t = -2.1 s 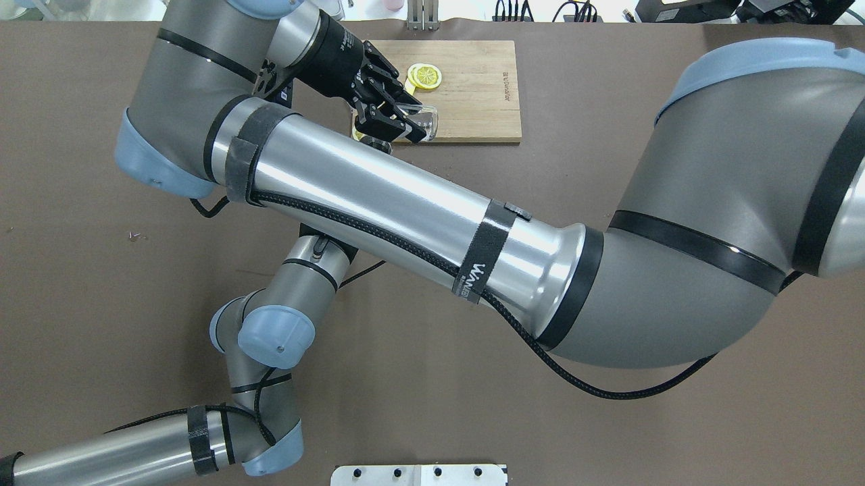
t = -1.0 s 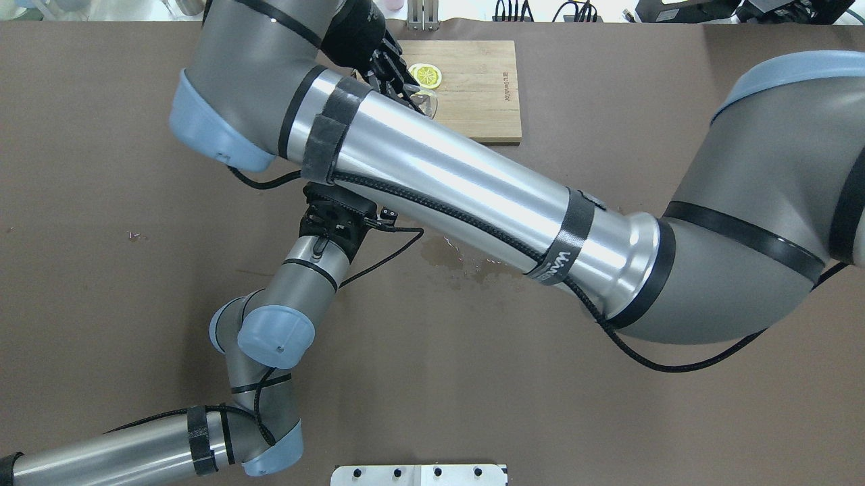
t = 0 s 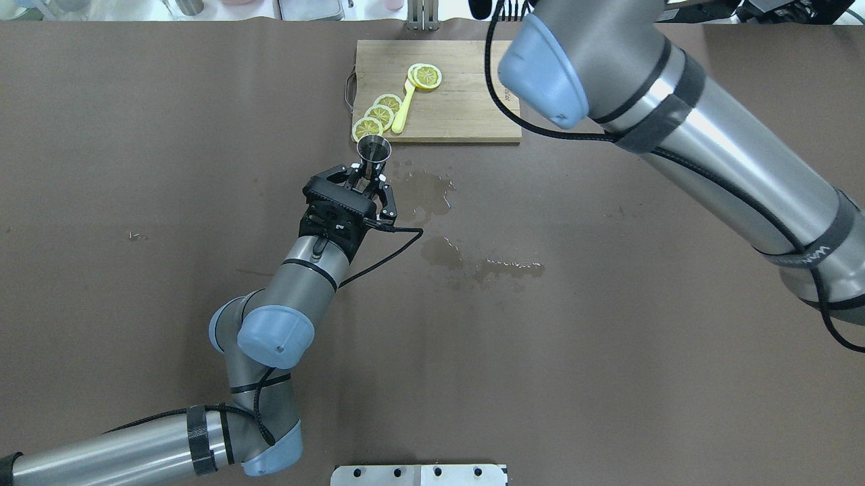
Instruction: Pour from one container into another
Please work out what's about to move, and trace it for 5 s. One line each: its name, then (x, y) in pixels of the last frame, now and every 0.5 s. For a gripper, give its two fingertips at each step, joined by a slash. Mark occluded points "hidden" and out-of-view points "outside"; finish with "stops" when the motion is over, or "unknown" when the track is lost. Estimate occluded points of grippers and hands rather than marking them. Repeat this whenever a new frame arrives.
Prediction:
steel jigger: (374, 155) (367, 154) (338, 157) (285, 163) (213, 158) (147, 157) (102, 172) (58, 187) (28, 219) (8, 249) (22, 257)
small clear glass cup: hidden (592, 106) (611, 151) (670, 198) (706, 225) (719, 236) (718, 235) (716, 235) (715, 234) (713, 233) (707, 235)
robot's left gripper: (372, 158)/(383, 163) (365, 157)/(376, 162) (338, 156)/(350, 162) (288, 160)/(299, 167) (210, 151)/(221, 157) (152, 152)/(163, 159) (80, 175)/(92, 181) (68, 175)/(80, 181) (52, 224)/(65, 228) (4, 238)/(17, 240) (19, 251)/(32, 250)
robot's right gripper: (556, 93)/(551, 65) (601, 130)/(595, 101) (613, 172)/(606, 145) (673, 222)/(664, 195) (710, 248)/(700, 222) (716, 251)/(706, 226) (713, 248)/(703, 224) (714, 248)/(704, 224) (713, 247)/(704, 224) (712, 247)/(701, 218) (712, 247)/(698, 206)

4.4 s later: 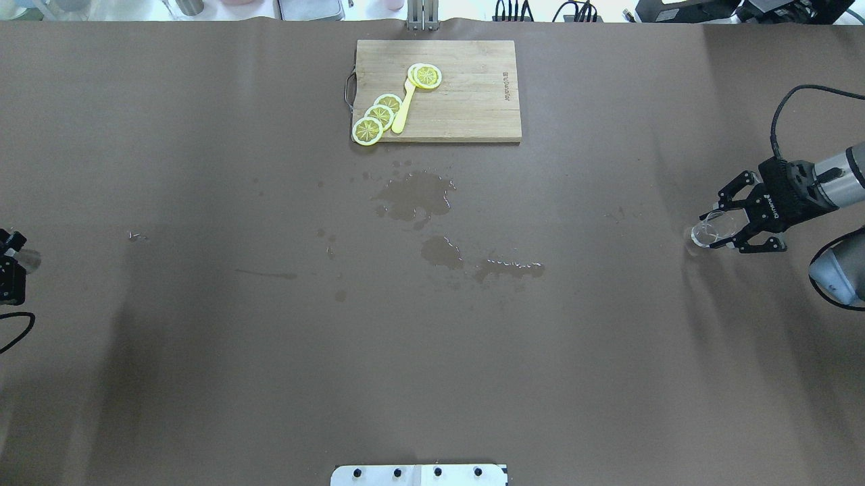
steel jigger: (5, 248) (20, 256) (35, 263) (54, 269) (61, 270) stops
robot's left gripper: (7, 236)/(19, 238) (15, 248)/(27, 248) (46, 256)/(58, 255) (62, 257)/(74, 256) (64, 258)/(77, 257) (42, 265)/(90, 260) outside/(52, 256) outside/(38, 245) outside/(57, 247) (46, 251)/(118, 261) (13, 185)/(81, 218)
robot's right gripper: (711, 246)/(702, 220) (713, 248)/(699, 207) (702, 239)/(688, 194) (697, 237)/(684, 191) (690, 231)/(678, 186) (688, 208)/(680, 163) (704, 137)/(714, 95) (742, 91)/(769, 61) (807, 82)/(849, 68) outside outside

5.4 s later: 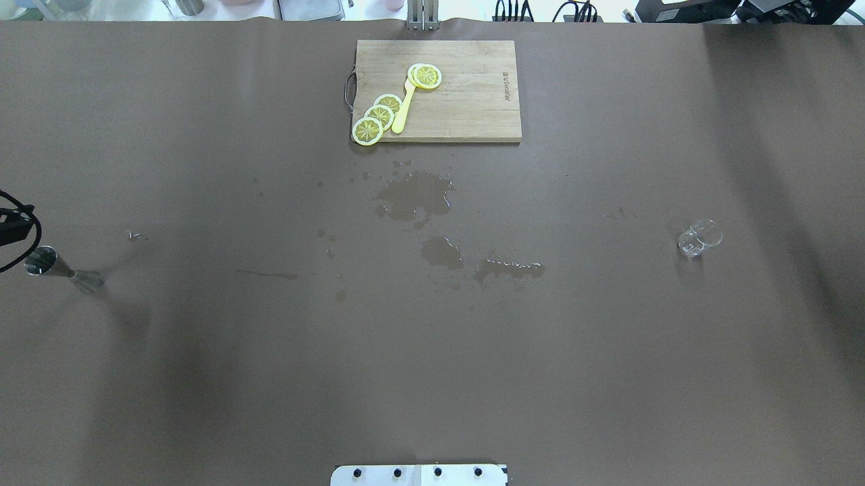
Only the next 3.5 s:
robot's left gripper: outside/(25, 212) outside outside outside outside outside outside outside

